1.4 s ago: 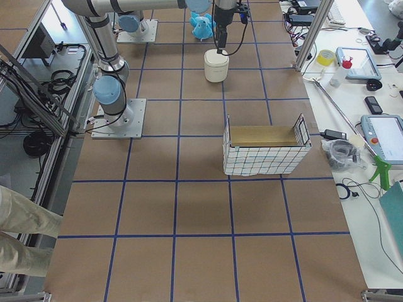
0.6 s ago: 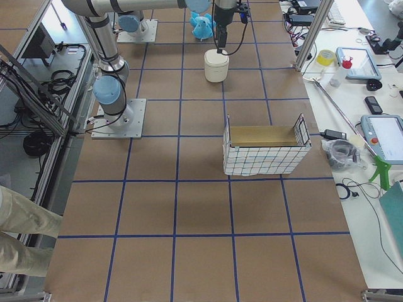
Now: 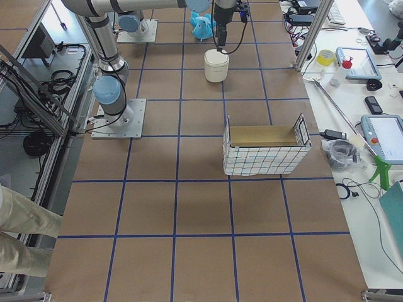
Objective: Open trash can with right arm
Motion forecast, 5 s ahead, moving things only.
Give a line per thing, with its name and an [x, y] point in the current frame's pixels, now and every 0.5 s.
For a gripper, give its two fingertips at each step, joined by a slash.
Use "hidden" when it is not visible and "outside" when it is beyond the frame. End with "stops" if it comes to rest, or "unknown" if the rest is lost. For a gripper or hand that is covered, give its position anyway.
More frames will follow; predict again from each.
black robot gripper: [219, 51]/[220, 51] [218, 46]/[219, 46] [218, 41]/[219, 41] [214, 38]/[216, 38] [209, 38]/[210, 38] [210, 41]/[211, 41] [216, 46]/[217, 46] [216, 49]/[218, 49] [214, 50]/[215, 50] [214, 53]/[215, 53] [213, 55]/[215, 55]

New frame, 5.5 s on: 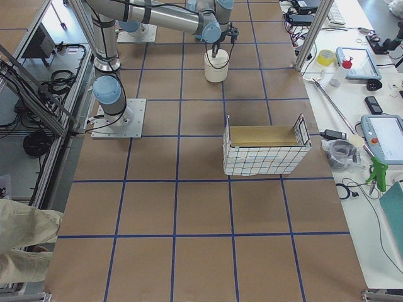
black robot gripper: [213, 57]/[214, 57] [212, 59]/[214, 59] [212, 55]/[213, 55] [212, 47]/[213, 47] [212, 39]/[213, 39] [226, 44]/[227, 44] [236, 49]/[237, 49] [234, 50]/[235, 50] [226, 50]/[227, 50] stops

